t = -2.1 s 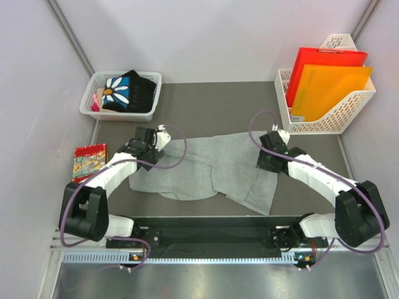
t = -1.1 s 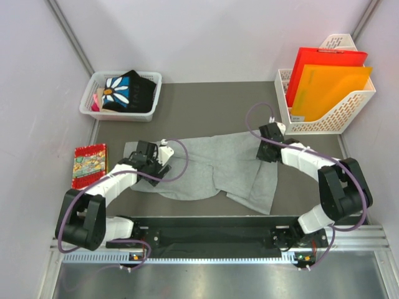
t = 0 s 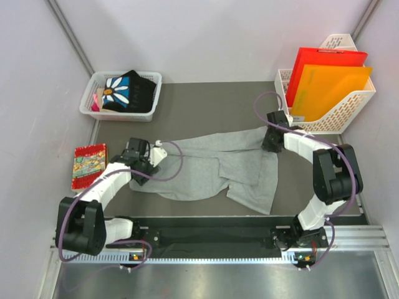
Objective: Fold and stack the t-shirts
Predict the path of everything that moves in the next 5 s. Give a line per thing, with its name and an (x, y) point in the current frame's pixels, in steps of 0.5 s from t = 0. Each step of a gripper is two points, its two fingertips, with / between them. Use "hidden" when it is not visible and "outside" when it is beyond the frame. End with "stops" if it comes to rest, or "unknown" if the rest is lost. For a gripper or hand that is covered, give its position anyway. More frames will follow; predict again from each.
robot's left gripper: (134, 168)/(144, 179) (136, 149)/(147, 159) (134, 150)/(142, 156) (138, 152)/(140, 154) (138, 152)/(140, 154) (137, 154)/(139, 155) (137, 154)/(139, 155) (137, 155)/(139, 156) (136, 155)/(138, 157) (130, 147)/(139, 155) (134, 157)/(136, 159)
robot's right gripper: (265, 148)/(269, 149) (264, 146)/(266, 147) (263, 153)/(271, 157) (254, 175)/(264, 178) (252, 177)/(259, 179) (252, 180)/(260, 182) (251, 183)/(257, 184) (251, 180)/(254, 181) (253, 181)/(253, 181) (254, 174)/(254, 174) (259, 171)/(259, 171)

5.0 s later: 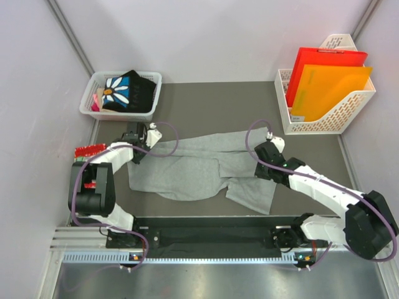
grey t-shirt: (204, 169) (204, 169) (201, 166) (215, 174) (221, 174) (218, 178) (218, 178) (218, 178) (218, 178) (211, 168) (206, 161)
robot's left gripper: (133, 156)/(136, 159) (136, 157)/(136, 157) (130, 119)/(130, 119) (122, 122)/(122, 122) (143, 147)/(153, 155) (172, 128)/(179, 136) (183, 134)/(191, 143) (185, 137)/(192, 145) (189, 143)/(191, 144) (168, 129)/(168, 129) (127, 115)/(127, 115)
robot's right gripper: (259, 172)/(259, 172) (260, 171)/(260, 171) (265, 137)/(265, 137) (291, 125)/(291, 125) (289, 129)/(289, 129) (280, 155)/(280, 155) (277, 159)/(277, 159) (277, 158)/(277, 158) (277, 158)/(277, 158) (278, 147)/(278, 147) (289, 135)/(289, 135)

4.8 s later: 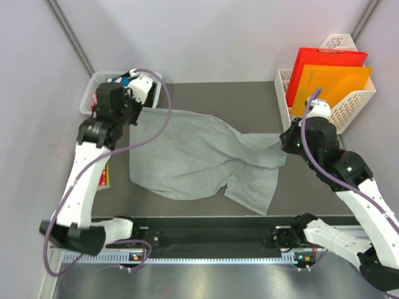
grey t-shirt: (205, 158) (207, 169) (207, 181) (204, 170) (201, 152) (200, 161) (201, 170) (201, 170) (201, 170) (201, 169) (200, 165)
robot's left gripper: (136, 108)/(136, 108) (101, 111)/(101, 111) (119, 134)/(119, 134) (138, 127)/(138, 127) (133, 113)/(133, 113) (129, 126)/(129, 126) (133, 166)/(133, 166) (125, 154)/(138, 163) (128, 146)/(139, 154) (128, 148)/(138, 154) (125, 133)/(133, 137)
robot's right gripper: (283, 135)/(283, 135) (343, 130)/(343, 130) (305, 129)/(305, 129) (273, 105)/(273, 105) (264, 86)/(264, 86) (265, 119)/(265, 119) (263, 149)/(263, 149) (262, 143)/(274, 144) (260, 142)/(267, 143) (257, 139)/(262, 141) (257, 132)/(262, 133)

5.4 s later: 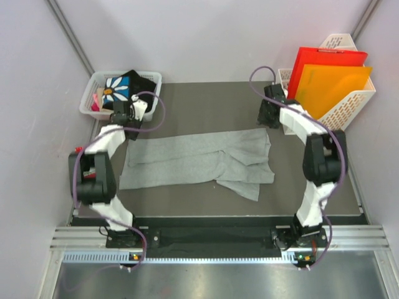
grey t-shirt: (200, 162) (200, 162) (200, 162) (200, 162) (200, 164) (201, 167) (201, 170) (201, 171) (201, 169) stops
robot's left gripper: (125, 131)/(134, 135) (135, 175)/(143, 180) (135, 179)/(143, 185) (134, 178)/(144, 185) (138, 180)/(138, 180) (134, 164)/(134, 164) (132, 168)/(141, 175) (135, 183)/(140, 189) (135, 184)/(139, 188) (138, 184)/(138, 184) (136, 179)/(136, 179)
robot's right gripper: (259, 125)/(269, 127) (258, 175)/(269, 176) (249, 193)/(260, 193) (251, 194)/(253, 194) (257, 194)/(257, 194) (268, 190)/(268, 190) (270, 188)/(270, 188) (268, 182)/(268, 182) (268, 175)/(268, 175) (270, 176)/(270, 176) (272, 178)/(272, 178)

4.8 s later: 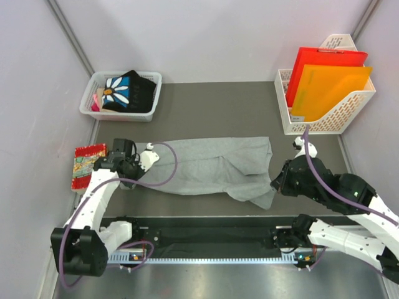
grey t-shirt: (201, 169) (203, 164) stops
robot's left gripper: (133, 182)/(133, 182) (140, 162)/(140, 162) (131, 141)/(142, 154) (132, 145)/(145, 159) (136, 158)/(145, 167) (136, 154)/(146, 163) (133, 155)/(142, 162) (135, 156)/(137, 158) (131, 151)/(131, 151) (130, 184)/(130, 184) (127, 174)/(127, 174)
robot's right gripper: (272, 182)/(272, 182) (274, 151)/(274, 151) (261, 135)/(261, 135) (258, 127)/(258, 127) (259, 131)/(259, 131) (260, 130)/(260, 130) (260, 133)/(260, 133) (261, 134)/(261, 134) (267, 134)/(267, 134) (279, 167)/(279, 167) (272, 149)/(272, 149)

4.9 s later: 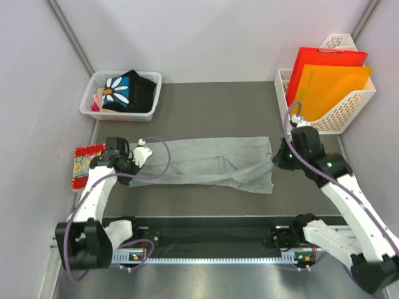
grey t-shirt: (202, 163) (200, 161) (199, 159) stops
robot's left gripper: (129, 180)/(129, 180) (124, 155)/(124, 155) (119, 148)/(130, 157) (110, 131)/(128, 145) (137, 150)/(150, 164) (134, 149)/(148, 162) (134, 149)/(148, 163) (131, 147)/(145, 161) (127, 145)/(141, 159) (134, 149)/(149, 162) (136, 149)/(150, 161)
robot's right gripper: (274, 160)/(274, 160) (268, 137)/(268, 137) (263, 129)/(264, 129) (260, 123)/(273, 125) (239, 156)/(247, 157) (231, 148)/(237, 149) (224, 130)/(233, 132) (240, 155)/(250, 157) (243, 159)/(247, 160) (271, 158)/(277, 160) (250, 145)/(257, 147)

